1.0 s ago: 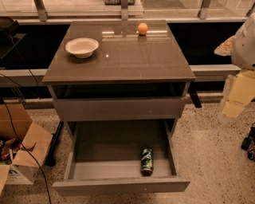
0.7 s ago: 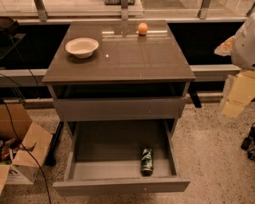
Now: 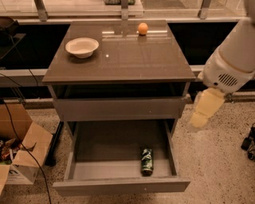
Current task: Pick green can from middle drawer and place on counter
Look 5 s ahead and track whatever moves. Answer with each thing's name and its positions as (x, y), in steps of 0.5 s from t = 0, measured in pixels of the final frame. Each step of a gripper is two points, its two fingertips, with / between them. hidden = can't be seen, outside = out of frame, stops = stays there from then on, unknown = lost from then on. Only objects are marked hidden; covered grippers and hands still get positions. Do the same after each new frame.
green can: (147, 162) (147, 162) (147, 162) (147, 162) (147, 162) (147, 162) (147, 162) (147, 162) (147, 162) (145, 162) (141, 163)
robot gripper: (193, 129)/(199, 77) (177, 136)/(189, 91) (161, 143)/(180, 104) (156, 144)/(176, 108) (151, 146)/(171, 112) (143, 145)/(170, 129) (137, 147)/(169, 138) (133, 152)/(165, 146) (130, 157)/(162, 155) (131, 161)/(155, 160) (135, 163)/(149, 164)

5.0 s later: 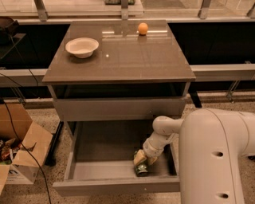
green can: (141, 163) (147, 149) (153, 135) (165, 114) (187, 81) (192, 60) (180, 49) (164, 44) (152, 42) (148, 47) (145, 53)
robot gripper: (135, 163)/(149, 164) (141, 151)/(152, 148) (147, 139)/(154, 132) (159, 121)/(164, 110) (181, 92)/(186, 76) (186, 71)/(190, 58) (175, 58)/(180, 47) (159, 52)/(164, 42) (148, 50)/(151, 40) (145, 53)/(149, 44) (141, 57)/(147, 48)

